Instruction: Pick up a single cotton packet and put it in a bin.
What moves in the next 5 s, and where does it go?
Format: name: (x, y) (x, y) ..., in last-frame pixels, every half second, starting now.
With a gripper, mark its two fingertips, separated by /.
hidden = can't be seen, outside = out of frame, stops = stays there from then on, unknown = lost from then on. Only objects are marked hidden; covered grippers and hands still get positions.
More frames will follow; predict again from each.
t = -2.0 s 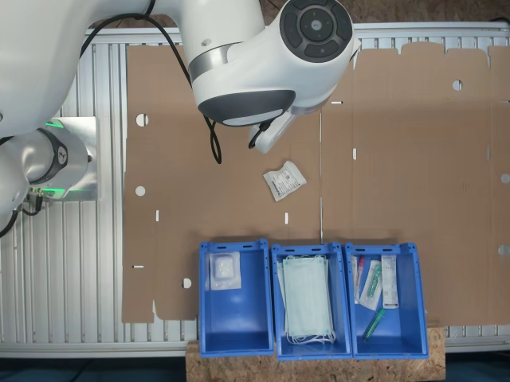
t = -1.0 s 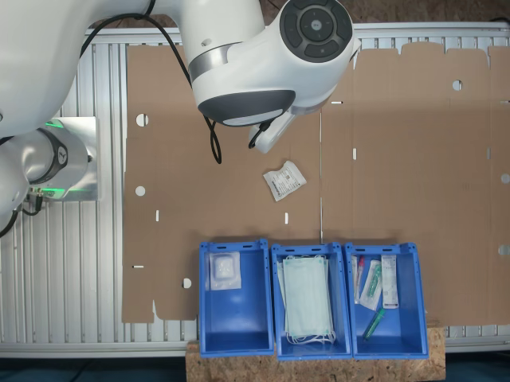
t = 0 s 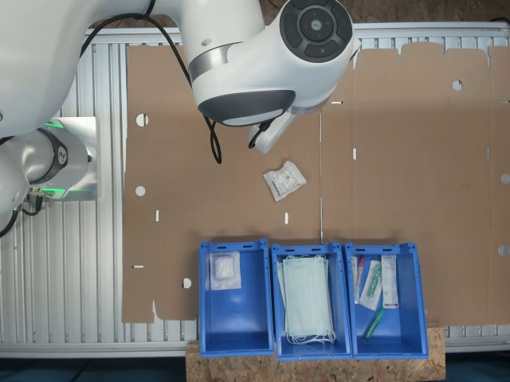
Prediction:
gripper: (309, 95)/(280, 130) (309, 95)/(280, 130) (309, 95)/(280, 130) (309, 101)/(280, 135) (313, 130)/(282, 161) (309, 146)/(280, 174) (304, 152)/(275, 176) (300, 157)/(270, 177) (305, 162)/(274, 179) (301, 169)/(271, 184) (299, 172)/(270, 187)

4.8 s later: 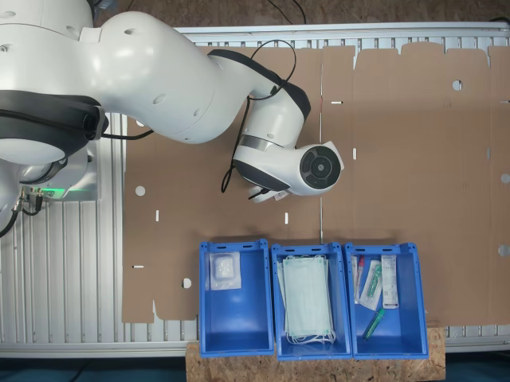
gripper: (299, 171)/(270, 186) (300, 172)/(271, 187) (301, 173)/(272, 188) (301, 173)/(272, 188) (301, 173)/(272, 188) (296, 175)/(278, 186) (289, 179)/(285, 182) (289, 179)/(285, 182) (289, 179)/(285, 182) (289, 179)/(285, 182) (292, 174)/(288, 176)

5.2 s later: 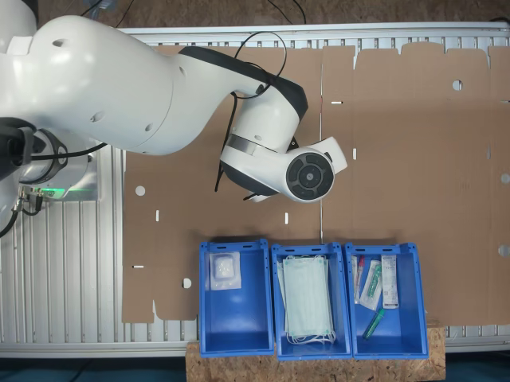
gripper: (292, 170)/(287, 172) (278, 165)/(273, 168) (272, 190)/(267, 194) (268, 247)/(263, 250) (261, 284)/(255, 288) (257, 296)/(251, 299) (256, 297)/(251, 301) (256, 298)/(250, 301) (254, 299)/(248, 303) (251, 300)/(245, 304) (249, 300)/(243, 303)

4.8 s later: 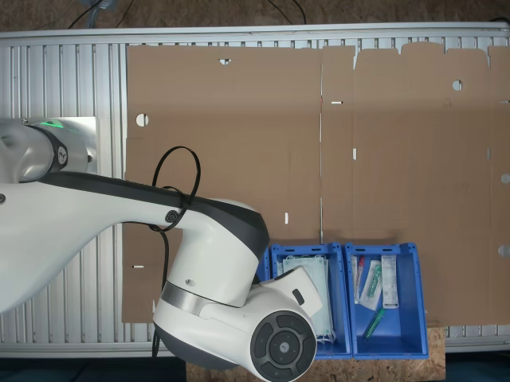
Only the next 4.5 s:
gripper: (249, 300)/(243, 304) (253, 296)/(237, 307) (263, 289)/(226, 313) stops

